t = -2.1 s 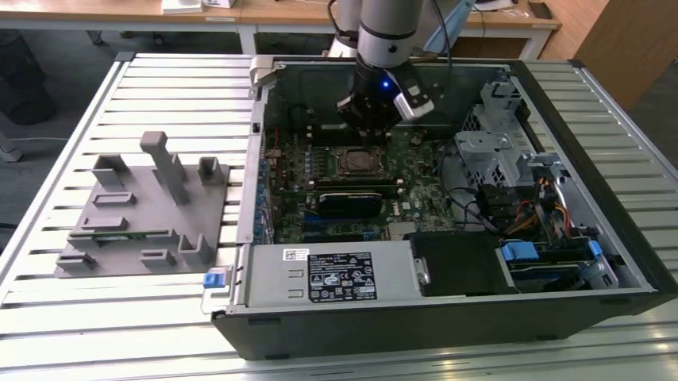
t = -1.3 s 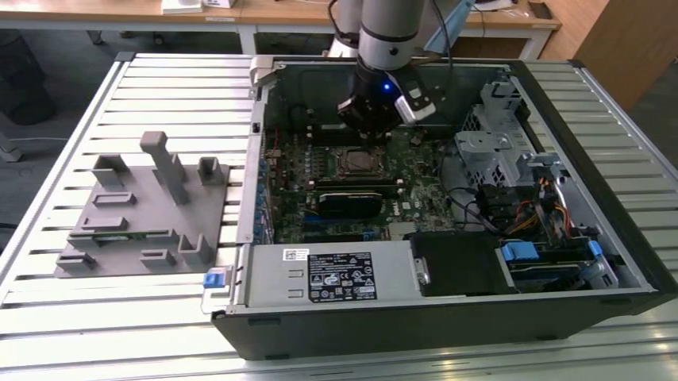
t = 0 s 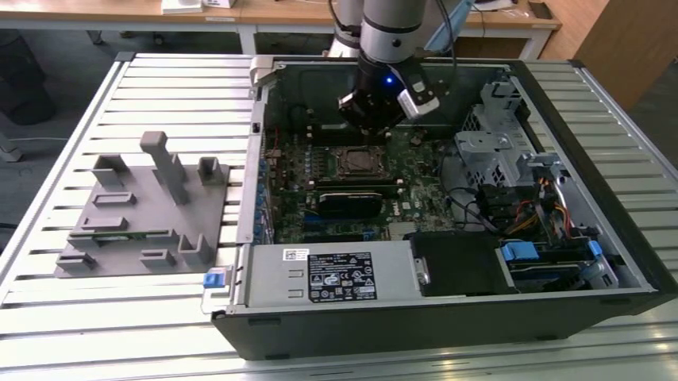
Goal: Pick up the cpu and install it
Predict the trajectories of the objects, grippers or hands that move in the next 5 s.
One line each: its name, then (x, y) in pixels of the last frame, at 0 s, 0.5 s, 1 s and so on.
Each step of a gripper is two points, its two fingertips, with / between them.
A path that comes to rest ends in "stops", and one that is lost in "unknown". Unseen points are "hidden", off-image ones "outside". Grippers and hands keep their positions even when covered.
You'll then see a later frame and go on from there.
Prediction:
gripper: (370, 144)/(370, 144) (371, 144)/(370, 144) (371, 148)/(371, 148) (372, 153)/(372, 153) (373, 151)/(372, 151) (374, 150)/(373, 150) (374, 155)/(374, 155) (374, 159)/(374, 159) (365, 161)/(365, 161) (365, 166)/(365, 166) (356, 166)/(355, 167)

